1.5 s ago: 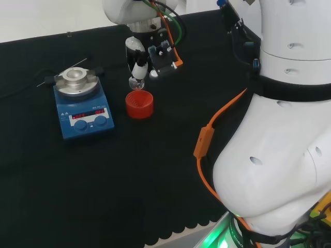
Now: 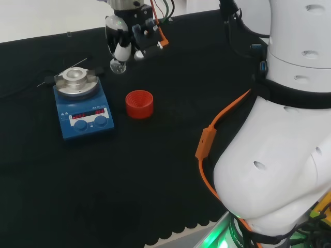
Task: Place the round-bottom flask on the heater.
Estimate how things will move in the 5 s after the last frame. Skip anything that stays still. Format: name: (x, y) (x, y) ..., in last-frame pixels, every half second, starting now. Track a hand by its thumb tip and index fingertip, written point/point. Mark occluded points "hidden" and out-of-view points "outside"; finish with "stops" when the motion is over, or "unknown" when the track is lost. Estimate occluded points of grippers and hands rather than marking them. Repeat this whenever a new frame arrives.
clear glass round-bottom flask: (118, 64) (113, 57) (104, 48) (100, 45) (92, 46) (85, 47) (78, 46) (72, 48) (67, 51) (67, 56) (68, 59)
five-fingered robot hand: (121, 63)/(115, 57) (116, 56)/(110, 51) (105, 48)/(101, 42) (100, 45)/(97, 40) (93, 45)/(89, 41) (87, 45)/(81, 41) (81, 45)/(75, 41) (76, 46)/(69, 41) (72, 48)/(65, 44) (71, 53)/(64, 48) (73, 56)/(65, 52)

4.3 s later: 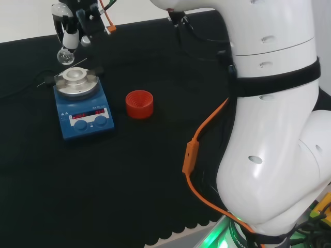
clear glass round-bottom flask: (66, 54) (67, 58) (69, 61) (70, 65) (71, 66) (73, 68) (74, 69) stops
five-fingered robot hand: (71, 51)/(64, 47) (72, 55)/(65, 50) (74, 58)/(66, 54) (75, 61)/(67, 57) (76, 63)/(68, 59) (77, 65)/(69, 61) (76, 67)/(69, 63) (77, 67)/(69, 63) (76, 69)/(70, 64) (67, 74)/(69, 63) (59, 70)/(76, 61)

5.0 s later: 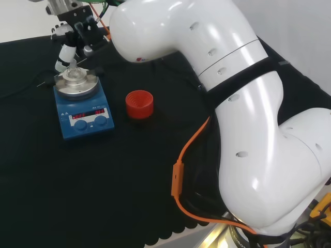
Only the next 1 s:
five-fingered robot hand: (59, 70)/(76, 61) (66, 67)/(83, 57) (73, 63)/(91, 54)

